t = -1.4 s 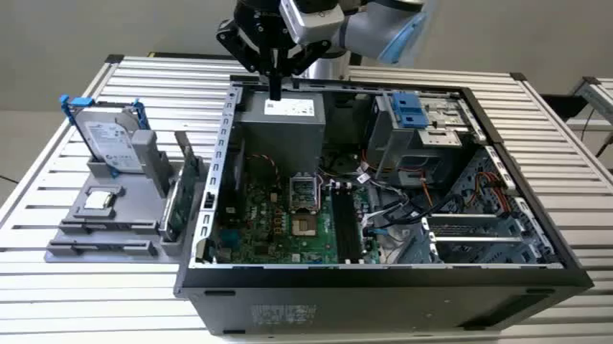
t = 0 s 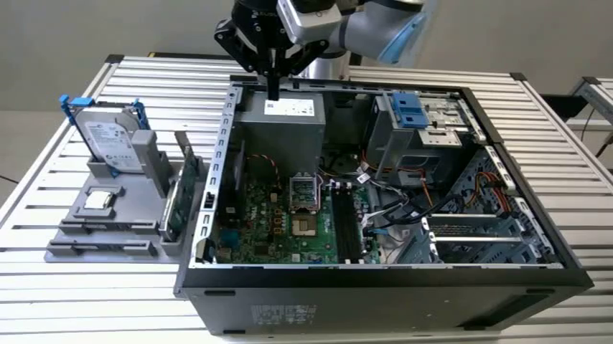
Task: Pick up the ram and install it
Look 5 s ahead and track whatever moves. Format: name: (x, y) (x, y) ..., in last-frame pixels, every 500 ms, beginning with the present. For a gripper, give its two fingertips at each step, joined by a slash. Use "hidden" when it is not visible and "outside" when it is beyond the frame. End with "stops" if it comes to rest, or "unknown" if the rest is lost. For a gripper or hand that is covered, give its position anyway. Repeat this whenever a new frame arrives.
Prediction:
gripper: (275, 95)/(275, 95) (271, 95)/(271, 95) (266, 95)/(266, 95) (261, 95)/(261, 95) (256, 95)/(256, 95) (252, 95)/(252, 95) (248, 94)/(248, 94) (244, 94)/(244, 94) (239, 94)/(239, 94) (235, 94)/(235, 94) (231, 94)/(231, 94)

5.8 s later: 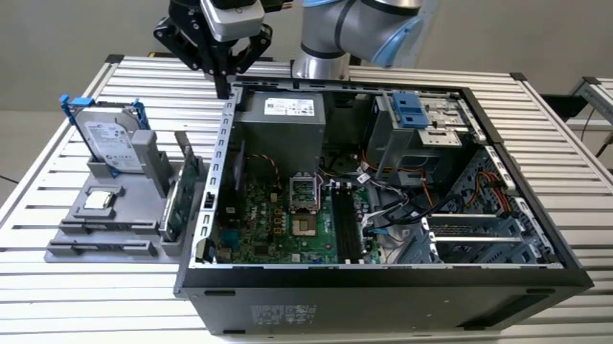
gripper: (226, 94)/(226, 94) (223, 94)/(223, 94) (220, 94)/(220, 94) (217, 94)/(217, 94) (213, 93)/(213, 93) (207, 93)/(207, 93) (201, 93)/(201, 93) (195, 93)/(195, 93) (189, 93)/(189, 93) (182, 93)/(182, 93) (175, 92)/(175, 92)

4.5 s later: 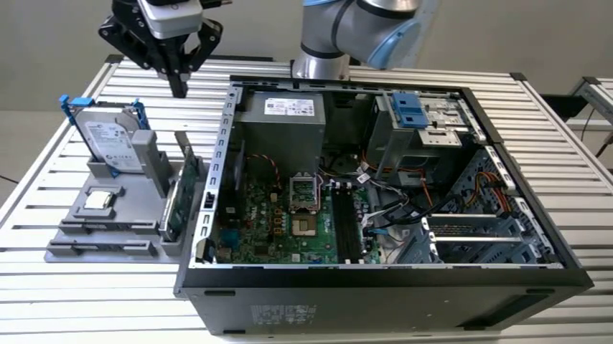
gripper: (182, 93)/(182, 93) (175, 92)/(175, 92) (167, 92)/(167, 92) (157, 92)/(157, 92) (147, 92)/(147, 92) (138, 91)/(138, 91) (127, 91)/(127, 91) (116, 91)/(116, 91) (105, 90)/(105, 90) (96, 90)/(96, 90) (89, 90)/(89, 90)

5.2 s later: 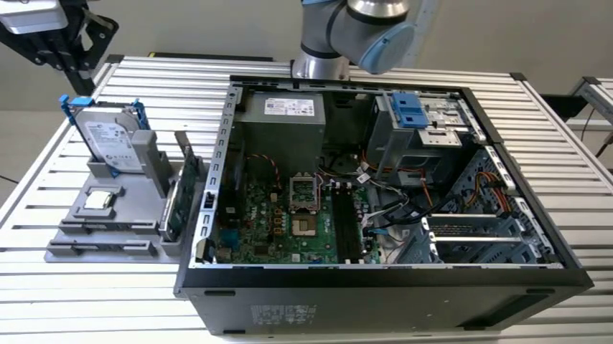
gripper: (87, 90)/(87, 90) (85, 90)/(85, 90) (84, 90)/(84, 90) (83, 92)/(83, 92) (82, 94)/(82, 94) (80, 97)/(80, 97) (76, 99)/(76, 99) (73, 101)/(73, 101) (71, 105)/(71, 105) (68, 108)/(68, 108) (65, 112)/(65, 112)

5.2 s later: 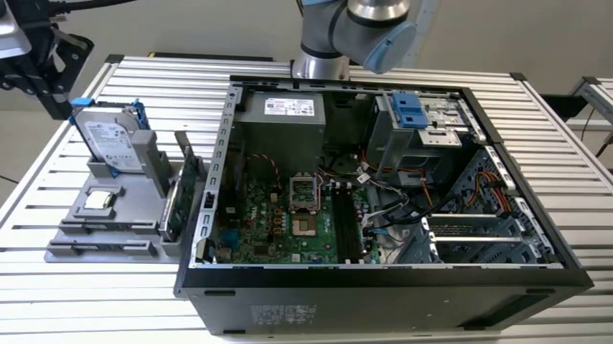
gripper: (63, 114)/(63, 114) (61, 117)/(61, 117) (58, 121)/(58, 121) (55, 126)/(55, 126) (52, 130)/(52, 130) (49, 134)/(49, 134) (46, 138)/(46, 138) (42, 142)/(42, 142) (38, 147)/(38, 147) (34, 151)/(34, 151) (30, 153)/(30, 153)

